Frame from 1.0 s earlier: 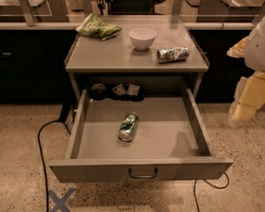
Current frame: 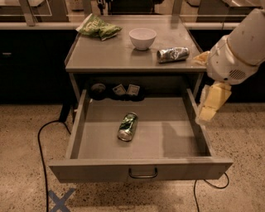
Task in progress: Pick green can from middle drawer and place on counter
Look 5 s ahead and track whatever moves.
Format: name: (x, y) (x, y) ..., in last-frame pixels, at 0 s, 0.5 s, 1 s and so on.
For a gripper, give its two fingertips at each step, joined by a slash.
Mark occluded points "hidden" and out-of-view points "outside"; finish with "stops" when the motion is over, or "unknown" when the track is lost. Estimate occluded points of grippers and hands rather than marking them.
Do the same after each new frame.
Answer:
robot gripper: (194, 59)/(199, 123) (174, 62)/(191, 118) (173, 62)/(193, 118) (155, 63)/(184, 115) (142, 70)/(175, 118) (132, 81)/(165, 124) (123, 91)/(154, 130) (122, 93)/(154, 132) (122, 94)/(154, 133) (115, 96)/(146, 132) (113, 101)/(141, 136)

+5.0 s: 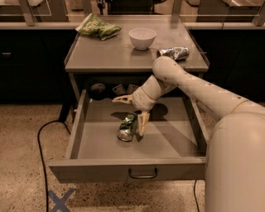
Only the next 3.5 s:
green soda can: (128, 127) (128, 127) (128, 127) (126, 126) (125, 126) (120, 126) (120, 129) (126, 129)
robot gripper: (113, 101)/(141, 136) (110, 109)/(139, 144) (111, 117)/(134, 147) (113, 123)/(126, 142) (114, 124)/(124, 140) (116, 118)/(120, 124) (115, 99)/(117, 102) (111, 77)/(114, 81)

